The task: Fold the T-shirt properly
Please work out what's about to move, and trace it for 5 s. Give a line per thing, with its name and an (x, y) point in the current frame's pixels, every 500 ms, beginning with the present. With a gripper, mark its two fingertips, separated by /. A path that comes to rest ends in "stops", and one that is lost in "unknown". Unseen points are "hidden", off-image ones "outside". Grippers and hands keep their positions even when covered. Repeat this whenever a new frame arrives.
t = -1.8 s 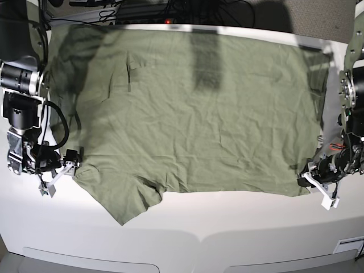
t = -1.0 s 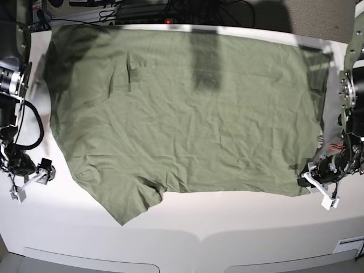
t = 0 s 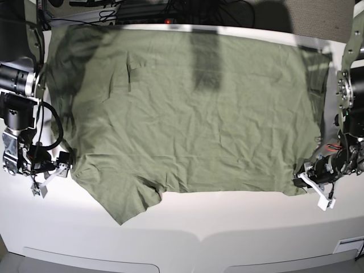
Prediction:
olive green T-shirt: (183, 114) (183, 114) (183, 114) (183, 114) (183, 114) (181, 118) (179, 115) (177, 108) (176, 99) (175, 91) (175, 90)
robot's left gripper: (292, 183)/(291, 183) (292, 183)/(291, 183) (292, 183)/(291, 183) (292, 183)/(291, 183) (292, 185)/(292, 185) (294, 193)/(293, 193) (303, 187)/(302, 187) (315, 177)/(314, 177) (311, 162)/(310, 161) (303, 147)/(303, 146) (309, 142)/(308, 141)
robot's right gripper: (70, 168)/(53, 165) (77, 169)/(61, 167) (85, 164)/(70, 161) (91, 164)/(78, 160) (83, 162)/(82, 162) (77, 181)/(76, 181) (64, 160)/(63, 161) (57, 157)/(56, 157) (49, 135)/(48, 135) (55, 110)/(54, 111) (57, 100)/(56, 101)

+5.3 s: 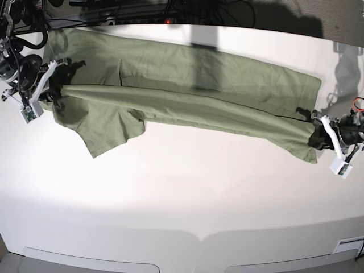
olive green T-shirt: (175, 89) (175, 89) (175, 86) (174, 82) (174, 77) (173, 76) (173, 76) (172, 80) (171, 106) (173, 125) (176, 129)
robot's left gripper: (308, 142)/(308, 142) (309, 142)/(308, 142) (313, 127)/(312, 126) (311, 105)/(310, 104) (311, 100)/(310, 100) (333, 100)/(323, 92) (313, 124)/(302, 116) (280, 102)/(270, 96) (274, 94)/(264, 89) (279, 117)/(270, 114) (279, 118)/(270, 116)
robot's right gripper: (58, 103)/(57, 103) (58, 104)/(57, 104) (58, 93)/(56, 94) (57, 74)/(56, 75) (63, 57)/(57, 61) (65, 53)/(53, 61) (89, 86)/(76, 96) (91, 78)/(78, 84) (90, 105)/(80, 106) (106, 135)/(95, 137) (91, 201)/(79, 202)

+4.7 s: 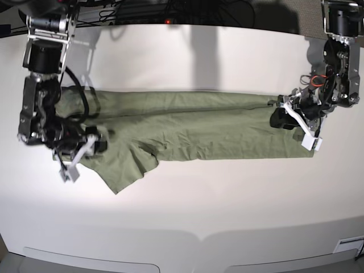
robot's right gripper: (105, 149)/(94, 151) (100, 195)/(87, 197) (111, 185)/(93, 188) (108, 170)/(104, 171) (112, 185)/(111, 186) (103, 179)/(102, 180) (101, 154)/(101, 154) (81, 136)/(81, 136) (65, 143)/(64, 143) (62, 126)/(61, 126) (61, 122)/(49, 127)

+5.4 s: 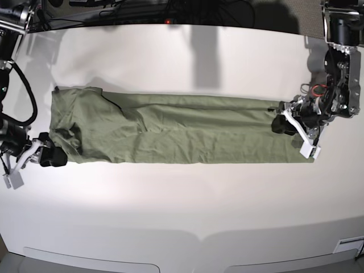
robot's left gripper: (282, 128)/(272, 126) (291, 150)/(281, 147) (330, 162)/(311, 156) (335, 164)/(316, 158) (334, 163)/(315, 156) (328, 141)/(311, 136) (321, 154)/(305, 149) (325, 139)/(310, 135) (304, 129)/(292, 129) (304, 135)/(293, 136) (307, 139)/(299, 140)
robot's right gripper: (64, 166)/(55, 169) (69, 168)/(59, 171) (69, 166)/(60, 169) (69, 166)/(60, 169) (90, 168)/(79, 170) (101, 179)/(86, 187) (85, 137)/(73, 140) (66, 108)/(55, 110) (57, 116)/(44, 119) stops

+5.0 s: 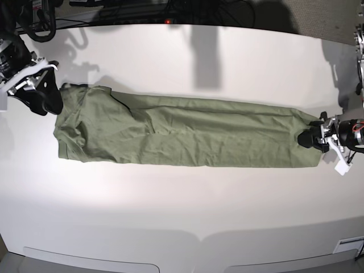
olive green T-shirt: (183, 132) (180, 132) (164, 131) (151, 129) (149, 129) (147, 129) stops
robot's left gripper: (307, 139)/(299, 140) (296, 145)/(296, 145) (256, 158)/(255, 158) (208, 134)/(207, 134) (194, 139)/(194, 139) (178, 139)/(170, 137) (185, 140)/(175, 138) (161, 151)/(150, 148) (152, 169)/(141, 163) (206, 162)/(201, 158) (188, 151)/(183, 148)
robot's right gripper: (57, 115)/(44, 119) (57, 115)/(44, 119) (55, 122)/(42, 126) stops

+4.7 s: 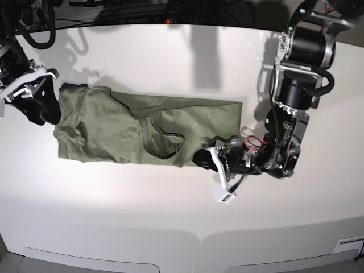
robot's left gripper: (200, 159)/(196, 156) (178, 142)/(174, 139) (159, 153)/(155, 150) (185, 148)/(184, 148) (157, 141)/(156, 140) (170, 152)/(170, 152) (192, 160)/(192, 160) (190, 171)/(180, 158) (192, 154)/(182, 141) (205, 131)/(196, 119) (210, 133)/(200, 121)
robot's right gripper: (54, 124)/(41, 128) (54, 124)/(41, 128) (54, 124)/(41, 128) (54, 124)/(41, 128) (54, 125)/(41, 129) (52, 128)/(39, 132) (26, 151)/(12, 152) (53, 142)/(33, 142) (67, 139)/(50, 135) (77, 130)/(65, 126) (75, 127)/(74, 127)

